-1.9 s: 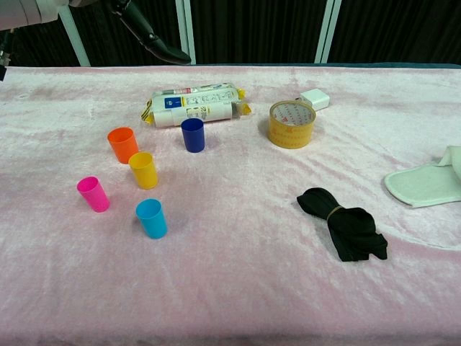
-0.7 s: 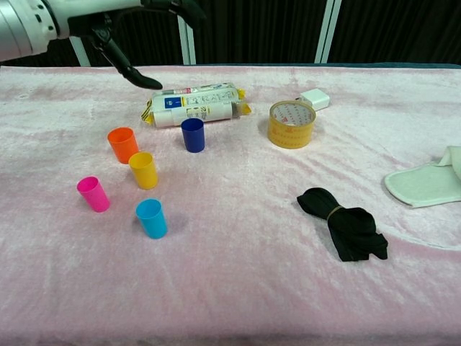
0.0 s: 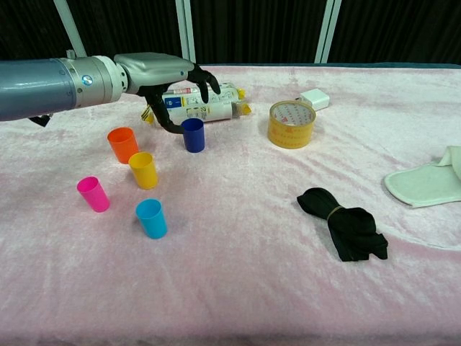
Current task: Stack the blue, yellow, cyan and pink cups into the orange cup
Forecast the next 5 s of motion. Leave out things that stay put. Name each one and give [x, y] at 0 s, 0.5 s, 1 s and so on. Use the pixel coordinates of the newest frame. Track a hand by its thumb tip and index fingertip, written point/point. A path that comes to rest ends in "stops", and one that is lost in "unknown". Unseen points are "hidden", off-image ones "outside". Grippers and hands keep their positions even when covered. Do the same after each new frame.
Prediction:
dark blue cup: [193, 135] [193, 135] [189, 129] [142, 93] [106, 107] [111, 127] [122, 143] stops
yellow cup: [143, 170] [143, 170] [143, 170] [143, 170] [143, 170] [143, 170] [143, 170] [143, 170] [143, 170] [143, 170] [138, 153]
five-fingered robot hand: [184, 130]/[205, 102] [185, 139]/[197, 121] [183, 133]/[190, 116] [134, 97]/[142, 77] [98, 111]/[108, 91] [100, 133]/[115, 110] [98, 147]/[128, 111] [103, 158]/[137, 121] [112, 167]/[141, 137] [127, 173]/[144, 154] [130, 159]/[142, 138]

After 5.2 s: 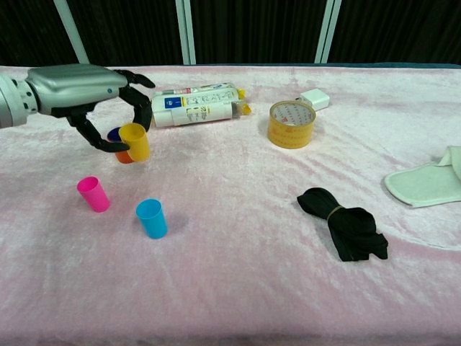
yellow cup: [135, 141] [102, 107] [111, 118] [116, 130] [123, 142] stops
cyan cup: [151, 218] [151, 218] [151, 218] [151, 218] [151, 218] [151, 218] [151, 218] [156, 215] [143, 167] [121, 108] [115, 111]
five-fingered robot hand: [128, 147]/[138, 125] [95, 112]/[102, 91] [105, 122]/[112, 103] [104, 131]/[120, 107] [97, 138]/[131, 101] [95, 195]/[143, 160] [119, 221]/[159, 192] [139, 220]/[164, 198] [133, 172]/[148, 151] [113, 112]/[123, 91] [108, 115]/[116, 96]

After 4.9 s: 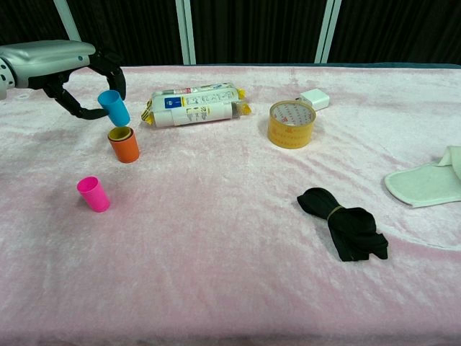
cyan cup: [114, 108] [117, 122] [123, 137] [123, 141] stops
pink cup: [94, 194] [94, 194] [94, 194] [94, 194] [94, 194] [94, 194] [94, 191] [93, 168] [97, 119] [105, 106] [115, 119]
five-fingered robot hand: [107, 112]/[115, 93] [110, 126]/[119, 107] [94, 142]/[125, 103] [56, 161]/[93, 118] [58, 198]/[94, 163] [80, 203]/[99, 183] [81, 190]/[88, 175] [80, 167]/[80, 156] [83, 117]/[83, 106] [93, 104]/[92, 95] [103, 116]/[103, 107]

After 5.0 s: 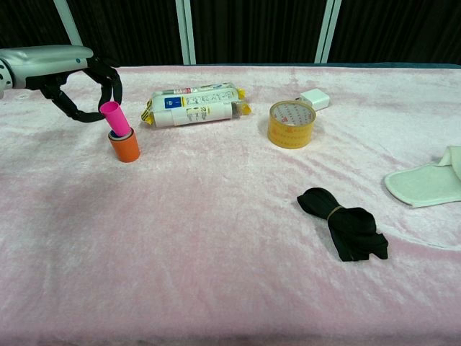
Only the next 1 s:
pink cup: [115, 119] [116, 134] [122, 140]
five-fingered robot hand: [103, 116]/[103, 107] [100, 133]/[109, 118] [53, 109]/[89, 43]

